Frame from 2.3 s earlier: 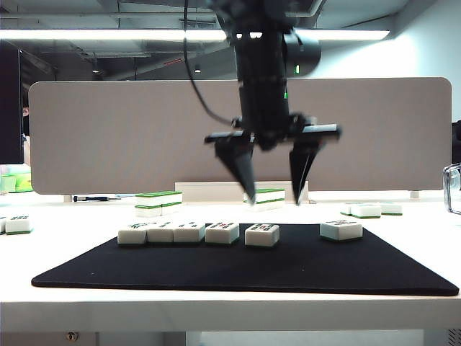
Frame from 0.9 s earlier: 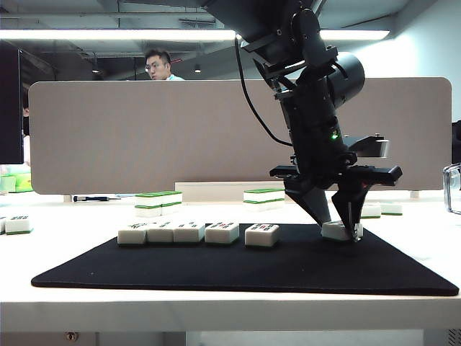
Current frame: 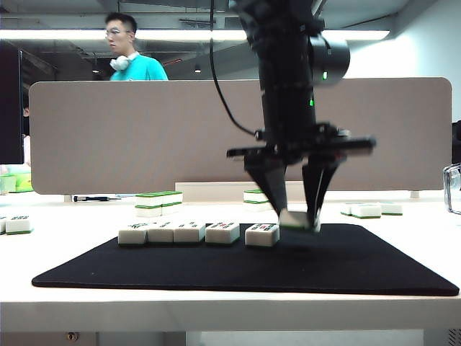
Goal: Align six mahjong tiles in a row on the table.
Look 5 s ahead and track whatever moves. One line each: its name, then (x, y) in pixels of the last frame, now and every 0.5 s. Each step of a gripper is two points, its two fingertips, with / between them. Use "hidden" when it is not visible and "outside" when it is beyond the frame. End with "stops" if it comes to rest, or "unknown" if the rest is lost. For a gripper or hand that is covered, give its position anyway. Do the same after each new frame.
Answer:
white and green mahjong tile: (299, 221) (297, 238) (294, 239) (285, 237) (270, 235) (253, 233) stops
white and green mahjong tile: (262, 235) (261, 235) (259, 235) (255, 235) (243, 234) (226, 234) stops
white and green mahjong tile: (222, 233) (222, 233) (222, 233) (222, 233) (216, 233) (200, 232) stops
white and green mahjong tile: (189, 232) (189, 232) (189, 232) (189, 232) (187, 232) (174, 232) stops
white and green mahjong tile: (162, 232) (162, 232) (162, 232) (162, 232) (160, 232) (148, 233) stops
white and green mahjong tile: (134, 234) (134, 234) (134, 234) (134, 234) (131, 234) (120, 235) stops
robot's left gripper: (289, 223)/(314, 226) (278, 232)/(315, 237) (339, 229)/(352, 229) (311, 238)/(322, 241) (292, 231)/(303, 234) (293, 211)/(303, 214) (208, 108)/(217, 109) (164, 43)/(173, 42) (139, 71)/(148, 71) (123, 108)/(132, 108) (121, 104)/(130, 103)

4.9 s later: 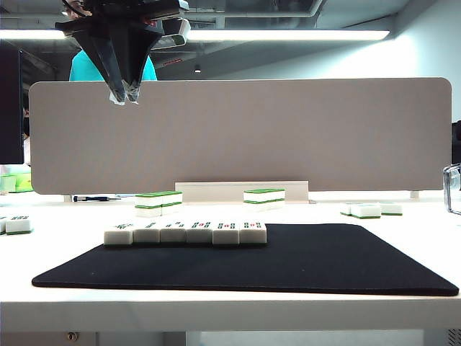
robot's left gripper: (121, 104)/(131, 103) (121, 104)/(131, 103) (142, 89)/(151, 89) (102, 56)/(111, 56) outside outside outside outside stops

